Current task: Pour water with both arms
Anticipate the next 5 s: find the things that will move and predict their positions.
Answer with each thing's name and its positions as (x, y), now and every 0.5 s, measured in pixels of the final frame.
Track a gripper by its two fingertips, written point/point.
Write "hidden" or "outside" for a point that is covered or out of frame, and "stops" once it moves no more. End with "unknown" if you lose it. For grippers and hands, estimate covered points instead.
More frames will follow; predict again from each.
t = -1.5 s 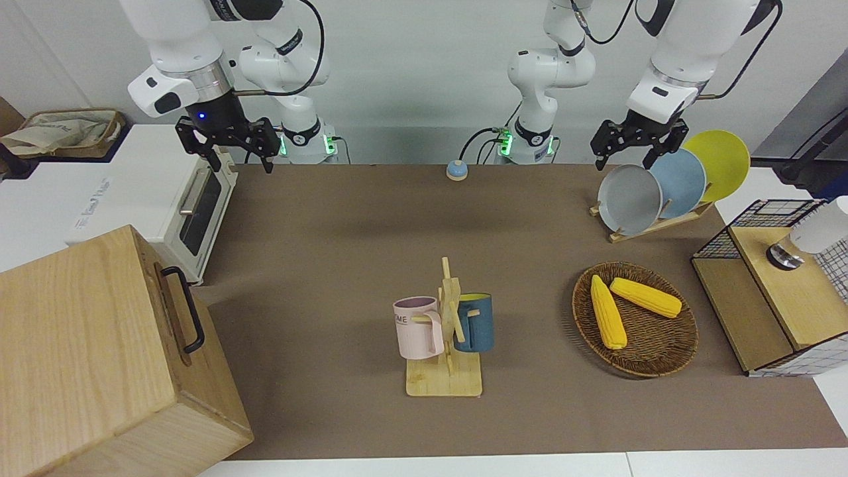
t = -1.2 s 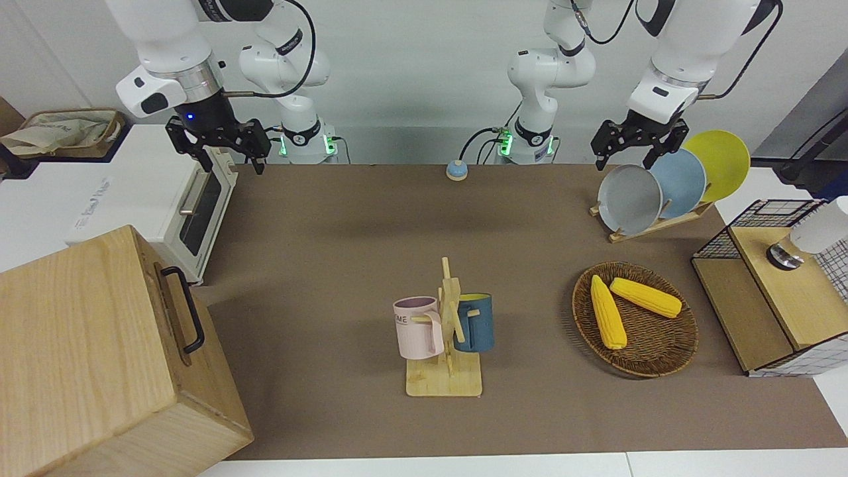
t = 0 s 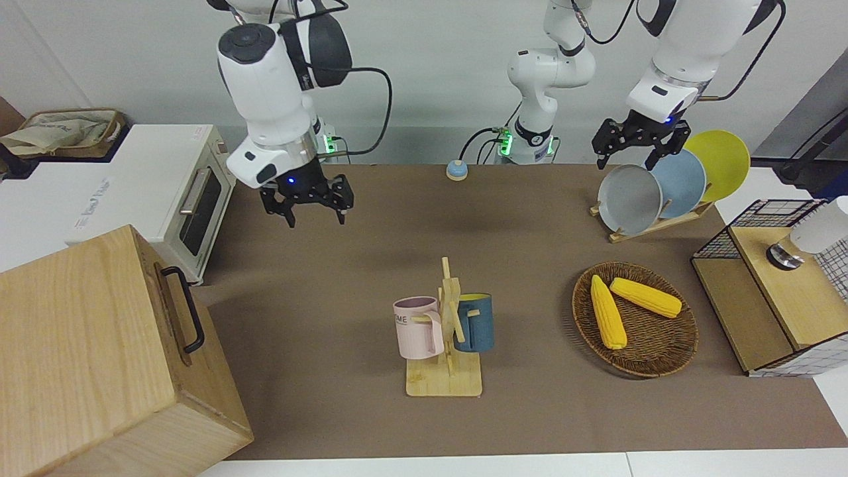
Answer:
pink mug: (417, 327) (417, 327) (417, 327) (417, 327) (417, 327) (417, 327) (417, 327) (417, 329) (405, 331) (392, 333) (367, 329)
left gripper: (292, 227)/(342, 224) (325, 246)/(374, 241) (359, 266)/(407, 259) (369, 300)/(416, 289) (372, 318)/(417, 303) (377, 324)/(406, 307) (386, 325)/(399, 310) (391, 325)/(396, 313) (379, 326)/(384, 314) (366, 327)/(371, 315) (339, 322)/(346, 310)
right gripper: (600, 168)/(649, 170) (617, 168)/(667, 169) (634, 167)/(684, 168) (694, 160)/(744, 163) (745, 155)/(796, 162) (776, 167)/(822, 175) (787, 188)/(832, 195) (797, 211)/(840, 208) (797, 221)/(838, 215) (797, 231)/(836, 221) (802, 238)/(829, 224)

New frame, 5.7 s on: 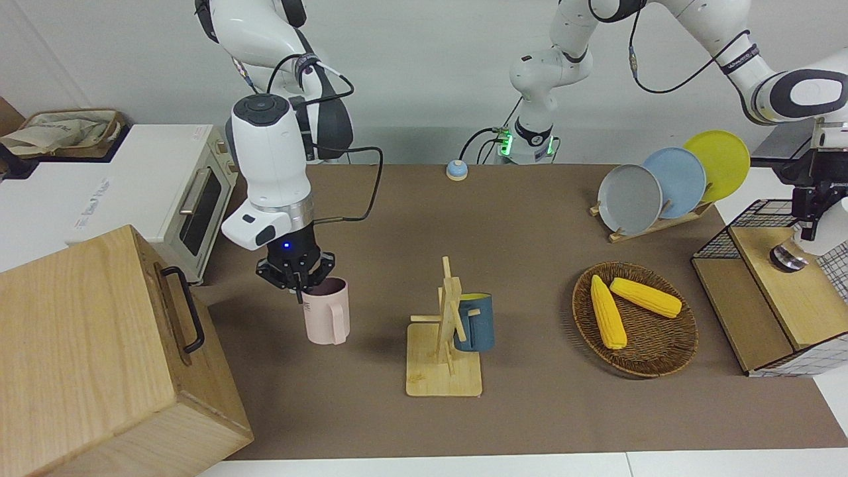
pink mug: (326, 311) (337, 275) (388, 250) (445, 244) (498, 246) (506, 251) stops
white bottle with silver cap: (820, 233) (836, 219) (823, 199) (773, 189) (708, 187) (678, 186) (636, 185) (584, 183) (556, 186) (527, 189) (513, 193)
left gripper: (299, 303)/(307, 293) (314, 268)/(322, 259) (368, 242)/(377, 235) (428, 237)/(437, 230) (482, 240)/(493, 235) (480, 237)/(509, 237) (449, 221)/(490, 226) (379, 194)/(424, 199) (322, 189)/(370, 194) (265, 185)/(317, 188) (226, 177)/(279, 179)
right gripper: (807, 240)/(832, 225) (830, 226)/(845, 213) (816, 206)/(837, 193) (760, 198)/(792, 185) (689, 197)/(727, 184) (659, 196)/(698, 183) (618, 193)/(656, 183) (567, 191)/(604, 183) (540, 191)/(576, 186) (513, 191)/(547, 189) (499, 193)/(533, 193)

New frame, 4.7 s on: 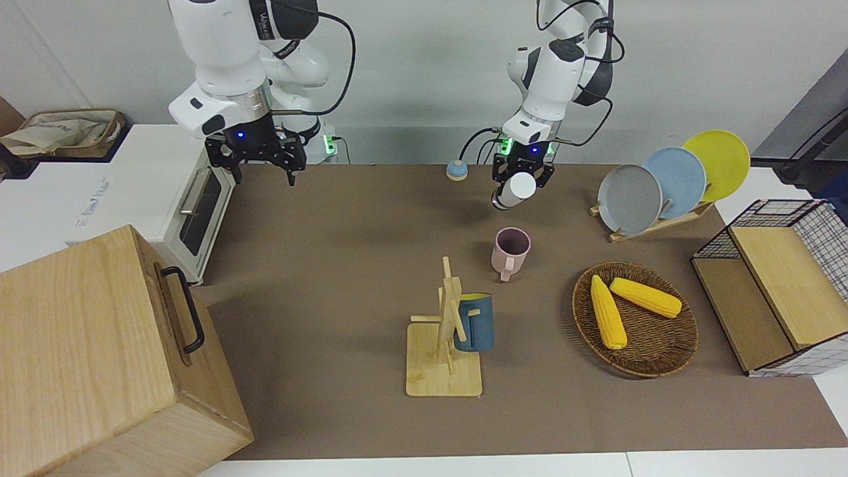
left gripper: (238, 183)/(292, 186) (214, 172)/(267, 174) (202, 166)/(255, 167) (209, 166)/(261, 166) stops

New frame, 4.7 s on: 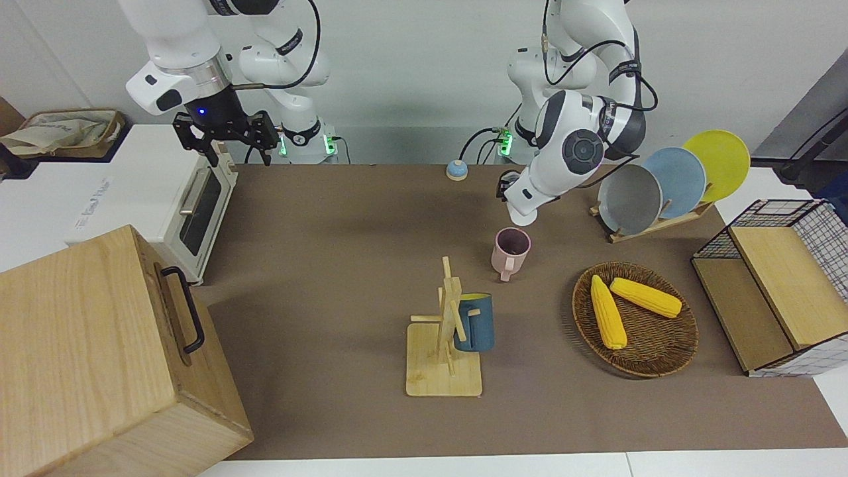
white bottle with silver cap: (518, 201) (519, 201) (519, 201) (519, 201) (519, 199) (519, 198) (517, 199) (513, 200) (541, 199) (571, 198) (628, 198)
right gripper: (504, 201)/(535, 200) (504, 201)/(535, 200) (504, 201)/(535, 200) (504, 201)/(535, 200) (504, 199)/(536, 198) (504, 198)/(537, 196) (501, 200)/(534, 198) (497, 203)/(532, 201) (525, 204)/(560, 199) (555, 205)/(590, 197) (610, 207)/(646, 196)

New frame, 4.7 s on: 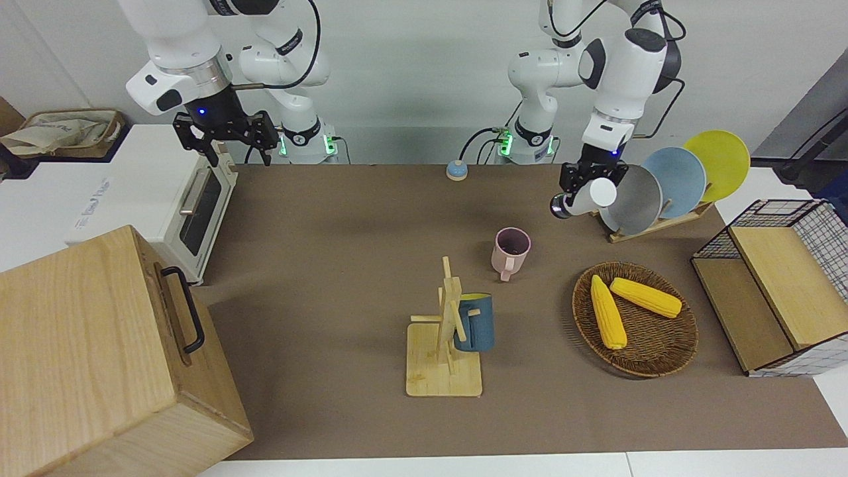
white bottle with silver cap: (586, 197) (665, 198) (745, 199) (805, 207) (829, 230) (834, 241) (834, 248) (831, 254) stops
right gripper: (568, 205)/(604, 196) (646, 208)/(683, 197) (724, 210)/(761, 197) (787, 219)/(821, 204) (819, 238)/(842, 224) (827, 249)/(847, 234) (824, 256)/(847, 240) (822, 261)/(847, 245) (820, 261)/(847, 246) (813, 255)/(847, 243) (795, 236)/(840, 233)

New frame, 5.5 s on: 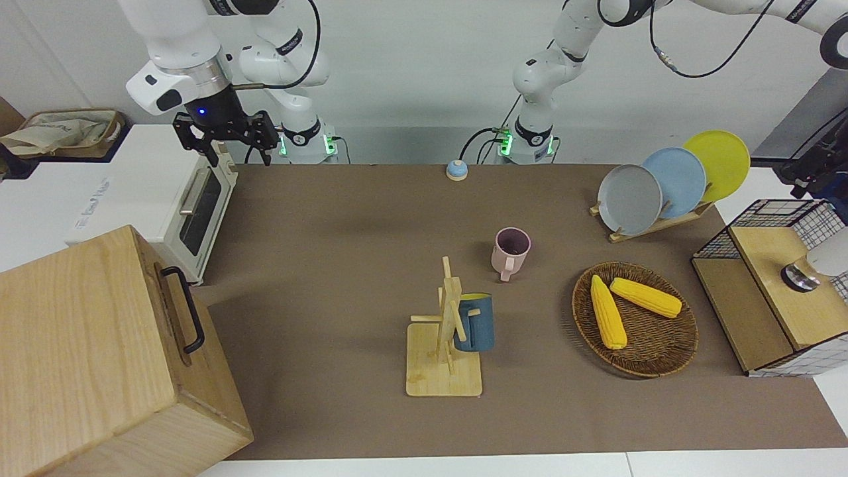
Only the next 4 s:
right gripper: (795, 196)/(843, 196) (774, 194)/(822, 196) (749, 192)/(797, 195) (701, 188)/(750, 190) (662, 183)/(712, 187) (609, 182)/(659, 190) (586, 182)/(637, 190) stops

